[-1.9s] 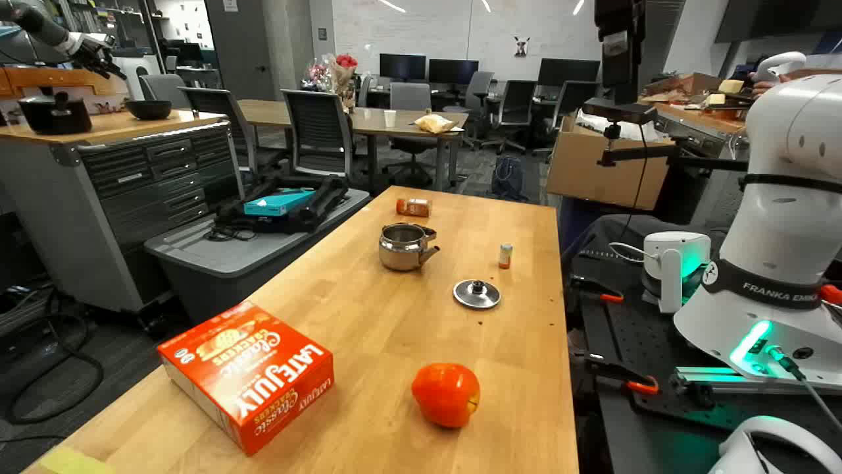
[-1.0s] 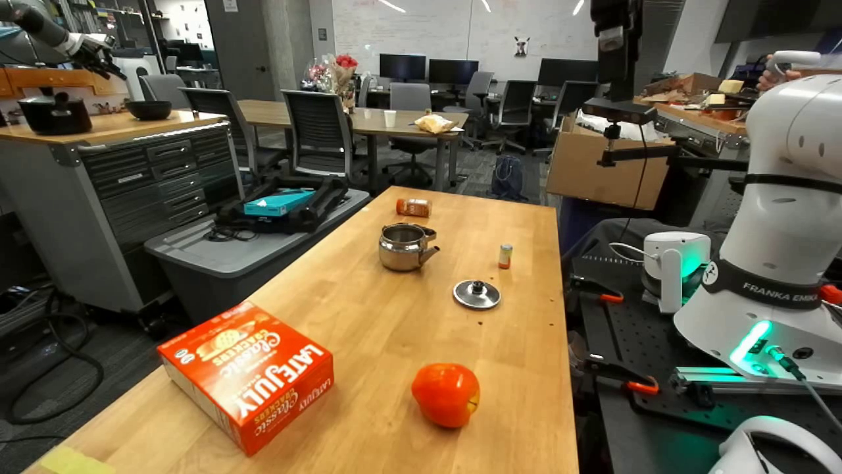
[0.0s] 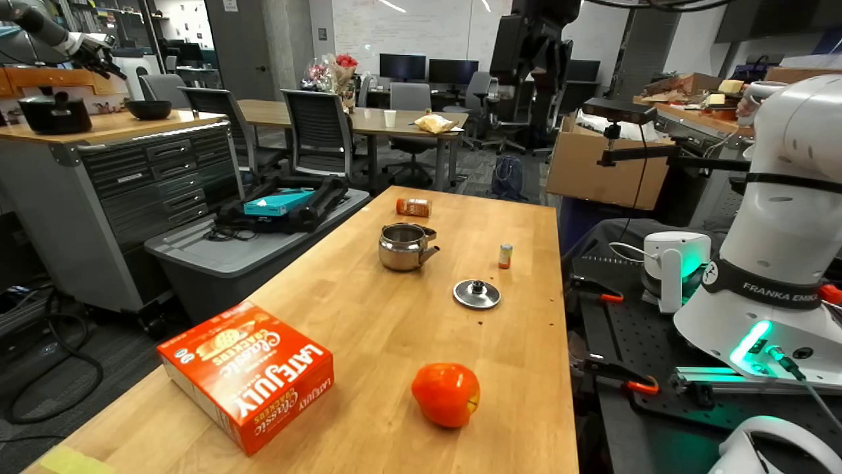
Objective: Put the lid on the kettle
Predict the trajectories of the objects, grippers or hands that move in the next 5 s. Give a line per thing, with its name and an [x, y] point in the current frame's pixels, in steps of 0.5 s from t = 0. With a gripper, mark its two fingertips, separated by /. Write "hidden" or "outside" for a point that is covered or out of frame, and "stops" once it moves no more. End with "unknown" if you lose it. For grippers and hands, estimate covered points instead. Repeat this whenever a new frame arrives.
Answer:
gripper: [538, 123]/[507, 121] [511, 145]/[479, 144] [509, 165]/[478, 168] [501, 197]/[471, 203] [493, 220]/[465, 230] [494, 239]/[467, 251] [490, 251]/[464, 265] [489, 259]/[463, 274] [489, 262]/[464, 279] [491, 269]/[467, 288] [492, 271]/[468, 291]

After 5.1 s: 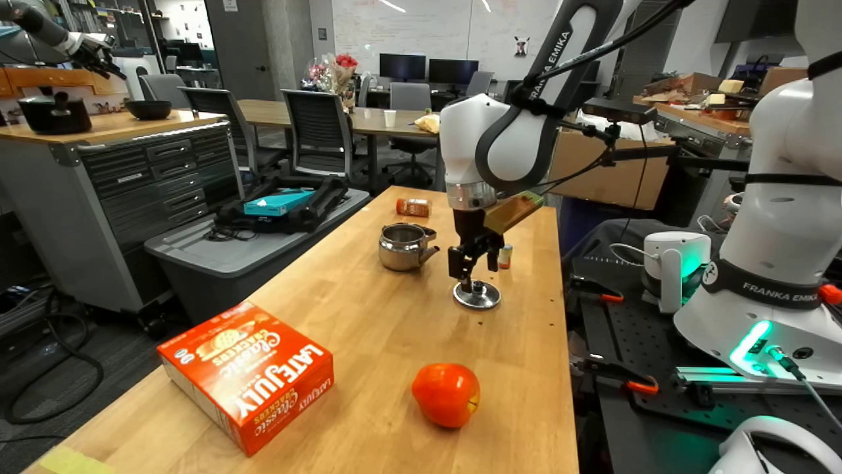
silver kettle lid: [476, 294] [476, 294] [478, 292] [475, 292] [460, 271] [443, 246] [421, 226] [408, 216] [395, 206] stops
gripper: [492, 271]/[468, 291] [490, 278]/[475, 292] [484, 282]/[477, 289] [483, 281]/[475, 288] [468, 261]/[460, 266] [453, 237]/[444, 241] [431, 216]/[421, 219] [413, 202]/[402, 202] [406, 198]/[394, 198] stops

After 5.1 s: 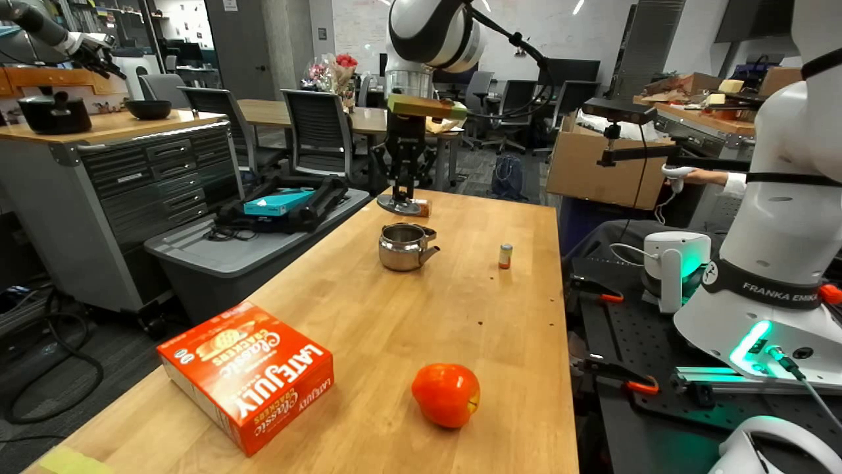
silver kettle lid: [399, 204] [400, 209] [402, 214] [404, 219] [403, 222] [403, 226] [403, 229] [403, 231] stops
gripper: [409, 198]/[397, 198] [411, 204]/[399, 204] [413, 211]/[401, 212] [414, 212]/[403, 213] [412, 214]/[401, 215] [412, 218]/[401, 219] [413, 221]/[402, 223] [413, 224]/[402, 225] [415, 225]/[404, 227] stops

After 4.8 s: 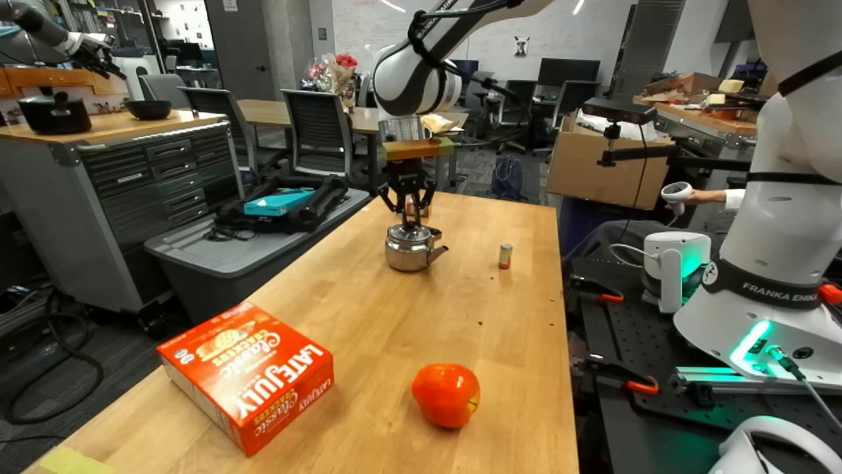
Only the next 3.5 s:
gripper: [418, 226]/[407, 228] [425, 222]/[397, 227] [424, 212]/[387, 218] [417, 192]/[380, 197] [425, 170]/[390, 177] [443, 160]/[415, 167] [459, 151]/[440, 159] [470, 150]/[455, 157]

